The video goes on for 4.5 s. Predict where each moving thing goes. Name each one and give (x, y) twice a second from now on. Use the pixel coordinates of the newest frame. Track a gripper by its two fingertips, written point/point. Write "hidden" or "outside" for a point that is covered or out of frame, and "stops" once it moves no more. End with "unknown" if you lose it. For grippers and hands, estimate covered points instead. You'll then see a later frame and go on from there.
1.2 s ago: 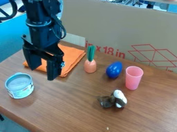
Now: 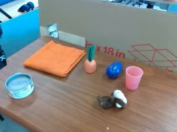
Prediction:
tin can with grey lid: (20, 86) (20, 86) (20, 86) (20, 86) (20, 88) (24, 95) (49, 108) (78, 120) (88, 124) (91, 125)
black robot gripper: (0, 69)/(0, 60) (4, 72)/(0, 63) (8, 77)/(0, 69) (12, 82)/(0, 75) (13, 88)/(0, 81) (18, 98)/(6, 90) (47, 113)/(38, 103) (78, 126)/(68, 113) (77, 113)/(62, 97) (69, 97)/(50, 80)

